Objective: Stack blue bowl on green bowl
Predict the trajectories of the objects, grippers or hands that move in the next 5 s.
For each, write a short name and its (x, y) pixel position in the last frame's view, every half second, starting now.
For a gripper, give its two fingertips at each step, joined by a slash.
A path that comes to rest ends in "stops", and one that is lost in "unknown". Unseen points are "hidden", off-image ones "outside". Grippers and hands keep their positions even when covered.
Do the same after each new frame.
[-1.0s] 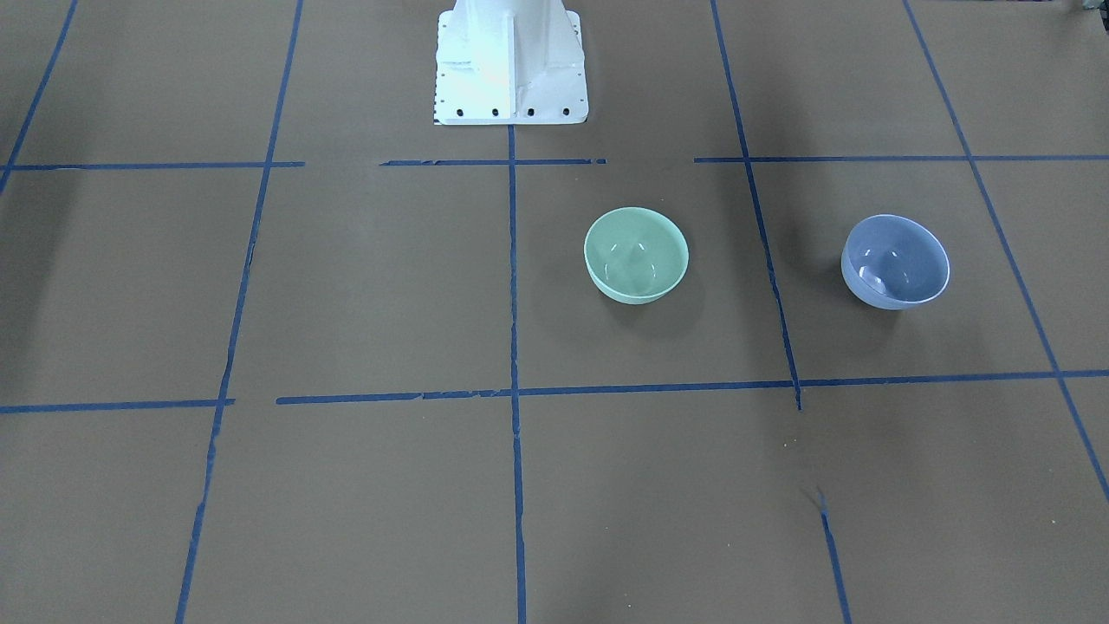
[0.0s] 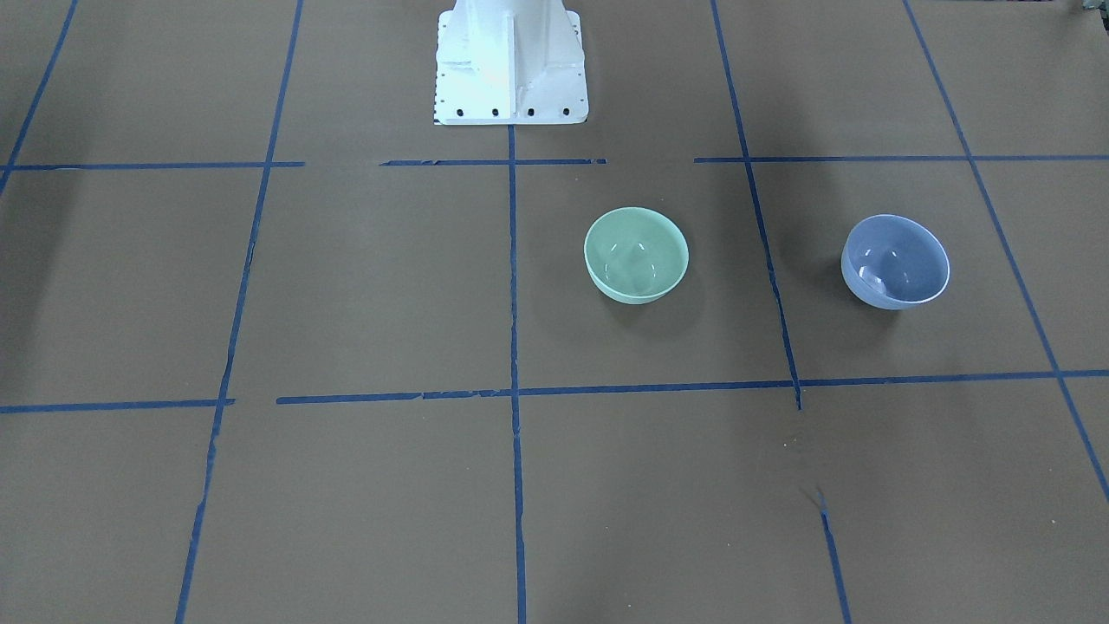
blue bowl: (896, 262) (896, 262) (894, 262) (892, 262) (891, 262) (857, 235) (814, 215) (739, 228) (663, 241) (639, 244) (636, 243)
robot's left gripper: outside (1079, 225)/(1016, 216) (1013, 245)/(956, 245) (967, 251)/(918, 252) (937, 254)/(931, 254) (926, 232)/(923, 232) (843, 205)/(841, 205) (710, 205)/(708, 205) (685, 229)/(683, 229) (681, 229)/(679, 230) (678, 228)/(674, 229)

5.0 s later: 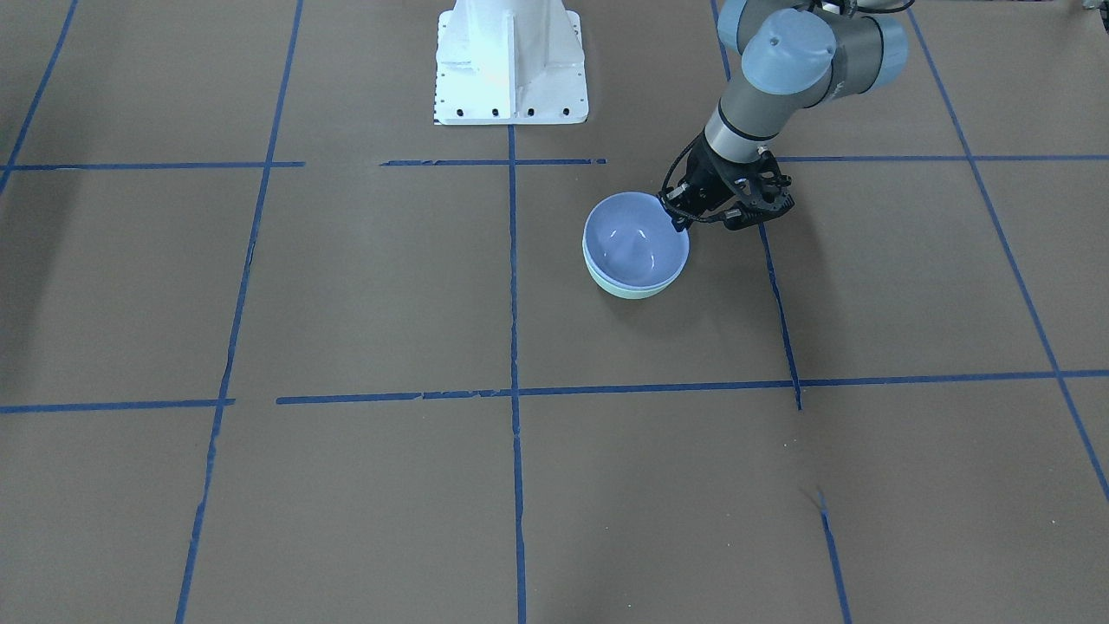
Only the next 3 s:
robot's left gripper: (678, 228)/(674, 229) (701, 214)/(660, 225) (836, 225)/(776, 226) (1071, 216)/(1001, 205) outside outside outside

